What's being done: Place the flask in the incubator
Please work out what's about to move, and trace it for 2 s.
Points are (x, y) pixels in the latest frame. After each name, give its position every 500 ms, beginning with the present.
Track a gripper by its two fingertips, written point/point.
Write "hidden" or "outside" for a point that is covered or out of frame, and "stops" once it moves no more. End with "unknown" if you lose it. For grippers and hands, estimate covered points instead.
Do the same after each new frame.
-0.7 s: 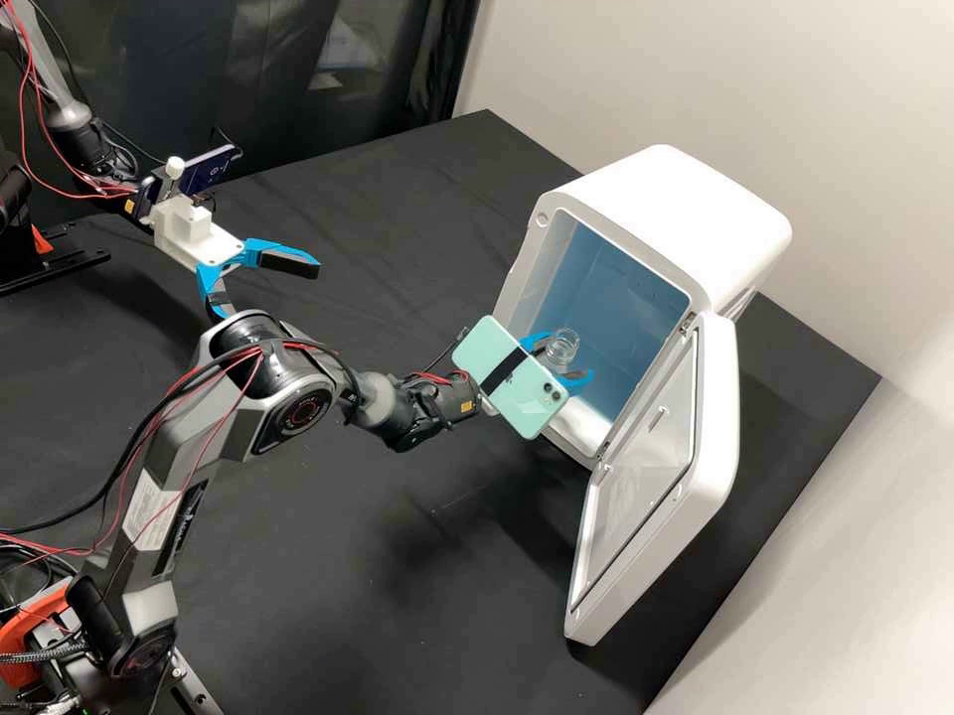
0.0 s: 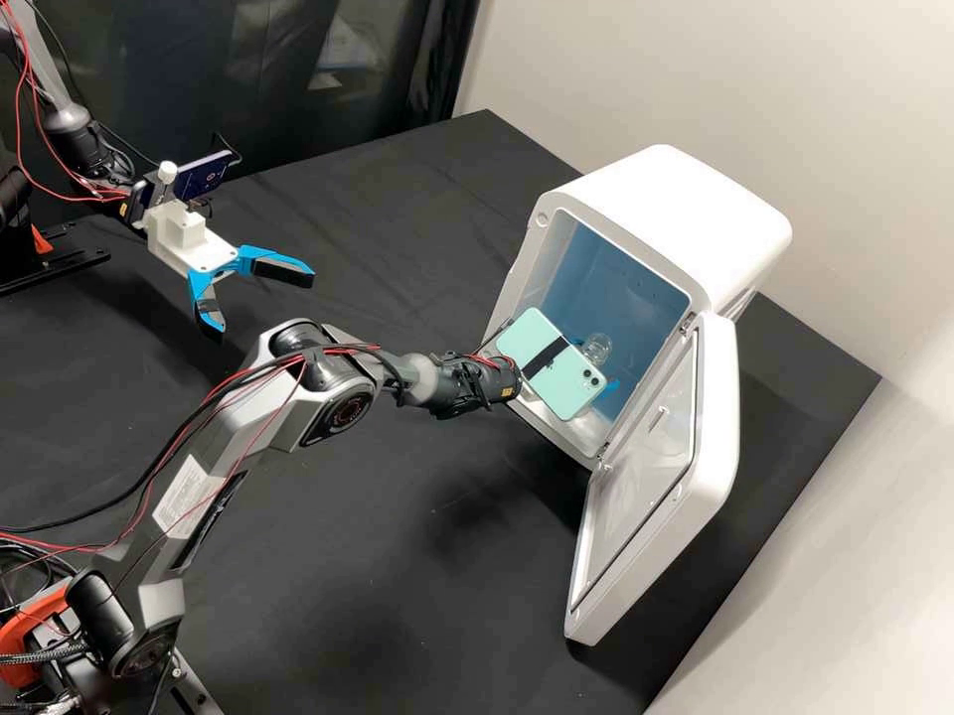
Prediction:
robot's right gripper: (618, 392)/(586, 351) (629, 395)/(598, 355) (635, 398)/(604, 360) (640, 407)/(589, 349) (636, 407)/(585, 349)

